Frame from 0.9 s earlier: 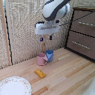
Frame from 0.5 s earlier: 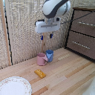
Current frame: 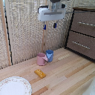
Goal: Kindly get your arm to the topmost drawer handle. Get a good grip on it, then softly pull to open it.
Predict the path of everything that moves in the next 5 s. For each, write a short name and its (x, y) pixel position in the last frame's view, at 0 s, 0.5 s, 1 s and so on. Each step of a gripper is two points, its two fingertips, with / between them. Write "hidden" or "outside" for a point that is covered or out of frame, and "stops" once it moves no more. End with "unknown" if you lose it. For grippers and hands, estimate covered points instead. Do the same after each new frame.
gripper: (54, 28)/(45, 29) (58, 26)/(50, 29) (62, 25)/(54, 30) (65, 25)/(57, 31) (68, 24)/(61, 31) (70, 23)/(64, 31) (69, 22)/(65, 31) (71, 22)/(67, 31) (78, 21)/(74, 30) (84, 21)/(80, 30) (88, 22)/(84, 30)

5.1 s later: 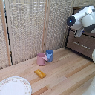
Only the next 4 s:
brown fabric drawer with light handle: (87, 23) (87, 23) (87, 23) (87, 23) (85, 24) (83, 25) (80, 27) stops
gripper: (88, 22)/(84, 30) (89, 23)/(85, 31) (88, 23)/(86, 27) (88, 24)/(87, 25) (85, 24)/(84, 26) (81, 26)/(80, 27) (75, 28)/(75, 30) (75, 29)/(74, 31) (77, 25)/(73, 33)

